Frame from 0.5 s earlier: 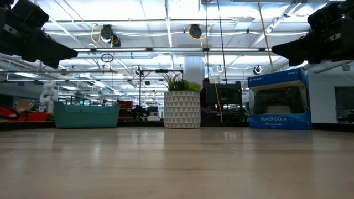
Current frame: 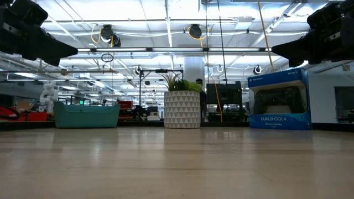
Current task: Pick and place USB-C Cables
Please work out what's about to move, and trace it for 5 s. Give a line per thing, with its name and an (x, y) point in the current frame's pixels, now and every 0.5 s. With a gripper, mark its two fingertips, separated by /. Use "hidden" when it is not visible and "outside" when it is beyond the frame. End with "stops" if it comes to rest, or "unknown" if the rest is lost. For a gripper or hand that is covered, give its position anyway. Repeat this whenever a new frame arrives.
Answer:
robot's left gripper: (77, 51)/(77, 51) (73, 51)/(73, 51) (71, 47)/(71, 47) (63, 36)/(63, 36) (70, 35)/(70, 35) (80, 46)/(80, 46) (83, 53)/(83, 53) (85, 49)/(85, 49) (81, 39)/(81, 39) (81, 46)/(81, 46) (82, 45)/(81, 45)

